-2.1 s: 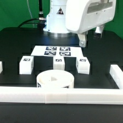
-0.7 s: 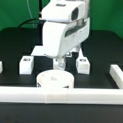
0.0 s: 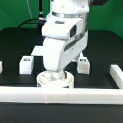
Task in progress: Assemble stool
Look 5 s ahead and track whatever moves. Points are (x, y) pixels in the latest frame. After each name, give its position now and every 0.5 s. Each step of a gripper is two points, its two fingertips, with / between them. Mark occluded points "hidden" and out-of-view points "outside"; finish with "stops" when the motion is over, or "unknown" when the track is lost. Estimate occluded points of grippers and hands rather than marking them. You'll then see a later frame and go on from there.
white round stool seat: (55, 81) (55, 81) (56, 82) (57, 82) (57, 82) (71, 82) (89, 82) (96, 82) (93, 82) (91, 82) (91, 82)
gripper: (63, 78)/(72, 68) (63, 81)/(72, 71) (63, 83)/(68, 77) (63, 82)/(67, 77) (63, 82)/(68, 77) (81, 84)/(85, 78) (100, 84)/(103, 79) (110, 84)/(113, 80) (108, 87)/(115, 77) (103, 79)/(112, 69) (100, 77)/(110, 68)

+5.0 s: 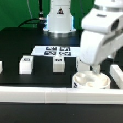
gripper: (100, 77)/(110, 68) (94, 54)/(106, 48) (76, 53)/(91, 48) (71, 52)/(93, 49) (71, 52)/(94, 52) (72, 59)/(94, 60) (74, 60)/(95, 61) (74, 58)/(95, 59) (74, 61)/(94, 62) (74, 67)/(94, 67) (78, 67)/(88, 67)

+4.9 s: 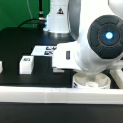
white stool leg with tags: hidden (84, 61) (85, 57) (87, 50) (88, 45) (90, 46) (90, 50) (101, 48) (103, 50) (103, 53) (99, 57)
gripper: (76, 67)/(90, 67) (79, 62)/(89, 62) (81, 57)/(91, 57) (83, 40)/(94, 40) (82, 44)/(93, 43) (84, 46)/(96, 45) (84, 48)/(97, 47) (93, 42)/(106, 42) (97, 42)/(110, 42) (98, 43)/(110, 44) (93, 48)/(105, 49)

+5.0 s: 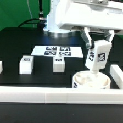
white round stool seat: (91, 82) (91, 82) (92, 82) (92, 82) (93, 82) (94, 82) (95, 81) (95, 81) (97, 81) (99, 81) (98, 81)
white stool leg with tags: (99, 57) (99, 62) (99, 64) (96, 65) (98, 66) (99, 66) (101, 64) (102, 64) (105, 65) (108, 65) (107, 66)
gripper: (93, 48)/(105, 49) (96, 53)/(107, 54) (92, 55)/(103, 56) (89, 56)/(100, 57) (93, 56)/(104, 57) (94, 57)/(105, 58) (97, 55)/(107, 56) (100, 56)/(110, 56) (100, 56)/(111, 56) (103, 55)/(114, 56) (104, 56)/(114, 57)

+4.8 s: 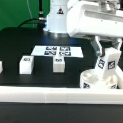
white stool leg with tags: (107, 65) (107, 67) (107, 70) stops
gripper: (103, 56)/(113, 56) (104, 59)/(114, 59) (102, 62)/(112, 62) (97, 58)/(116, 59) (97, 49)/(117, 51) (99, 52)/(119, 51) (104, 54)/(122, 52) (101, 53)/(116, 50) (100, 54)/(113, 50) (105, 55)/(116, 50) (112, 60)/(111, 50)

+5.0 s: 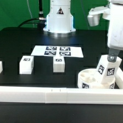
white round stool seat: (96, 80) (96, 80) (96, 80) (96, 80) (95, 80) (95, 79) (96, 80) (97, 80) (98, 79) (101, 80) (102, 81)
white stool leg with tags: (107, 70) (107, 70) (107, 70) (107, 70) (105, 70) (104, 70) (105, 70) (106, 71) (104, 70) (109, 70) (112, 71)
gripper: (112, 60)/(111, 50) (117, 63)/(105, 52) (114, 66)/(99, 55) (107, 65)/(100, 59) (102, 65)/(99, 59) (99, 64)/(103, 59) (97, 62)/(107, 60) (99, 61)/(112, 61) (100, 60)/(113, 62) (108, 61)/(118, 63) (110, 60)/outside

